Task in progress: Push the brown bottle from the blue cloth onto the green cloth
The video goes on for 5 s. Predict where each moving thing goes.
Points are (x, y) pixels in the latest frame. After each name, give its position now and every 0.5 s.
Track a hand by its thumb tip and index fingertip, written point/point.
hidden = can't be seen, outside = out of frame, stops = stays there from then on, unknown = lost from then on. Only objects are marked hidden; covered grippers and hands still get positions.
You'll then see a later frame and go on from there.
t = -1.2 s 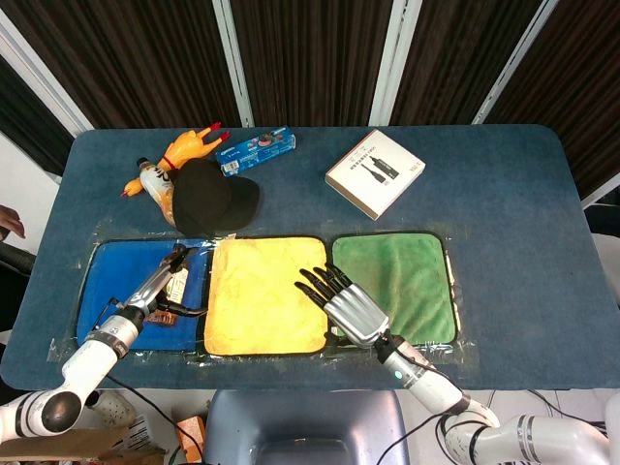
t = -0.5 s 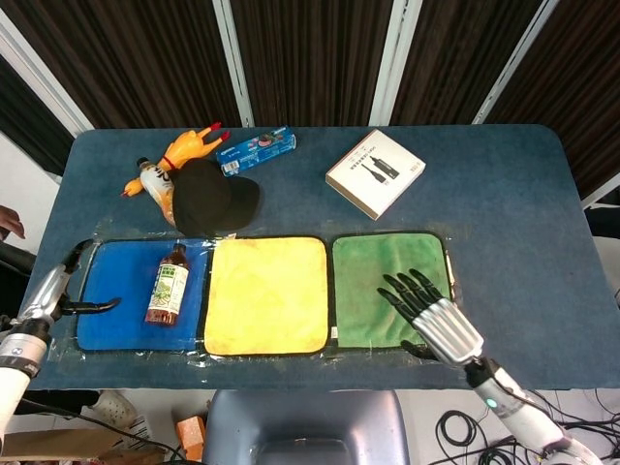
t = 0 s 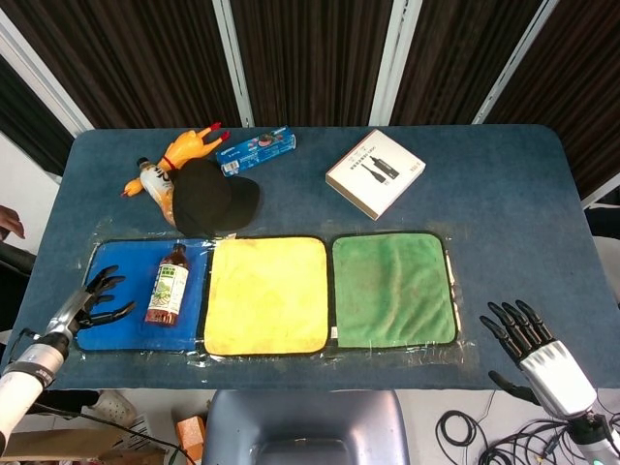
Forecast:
brown tea bottle: (168, 287) (168, 287) (168, 287) (171, 287) (180, 287) (195, 286) (211, 286) (229, 286) (245, 286) (263, 286) (280, 286)
left robot hand: (135, 303)/(118, 266) (164, 299)/(149, 263) (161, 294)/(145, 263) (165, 300)/(148, 273) (175, 299)/(157, 273) (189, 295)/(173, 268) (205, 297)/(190, 266) (220, 298)/(208, 266) (235, 298)/(224, 266) (253, 298)/(242, 267) (270, 299)/(259, 267)
right robot hand: (489, 373)/(480, 317) (490, 380)/(480, 323) (492, 387)/(480, 328) (493, 385)/(482, 328) (494, 385)/(482, 327) stops

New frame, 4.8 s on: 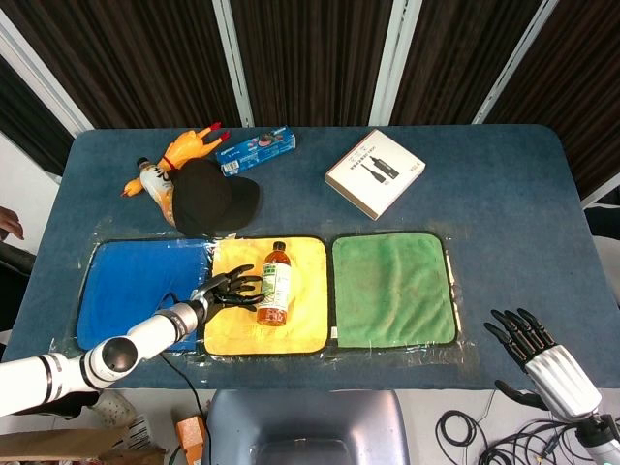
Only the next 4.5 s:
brown tea bottle: (275, 286) (288, 287) (302, 287) (314, 287) (324, 288) (337, 288) (358, 289) (375, 289) stops
left robot hand: (264, 297)/(254, 266) (278, 300)/(266, 268) (293, 300)/(281, 268) (304, 300)/(293, 268) (314, 306)/(303, 271) (326, 313)/(316, 278) (346, 321)/(336, 285) (363, 330)/(354, 293) (364, 327)/(358, 282) (291, 312)/(288, 249)
right robot hand: (496, 382)/(484, 324) (497, 381)/(486, 323) (498, 380)/(488, 321) (499, 379)/(489, 320) (500, 380)/(491, 321) (502, 382)/(494, 322) (505, 383)/(496, 322) (508, 383)/(500, 321) (510, 382)/(502, 321) (512, 379)/(505, 317)

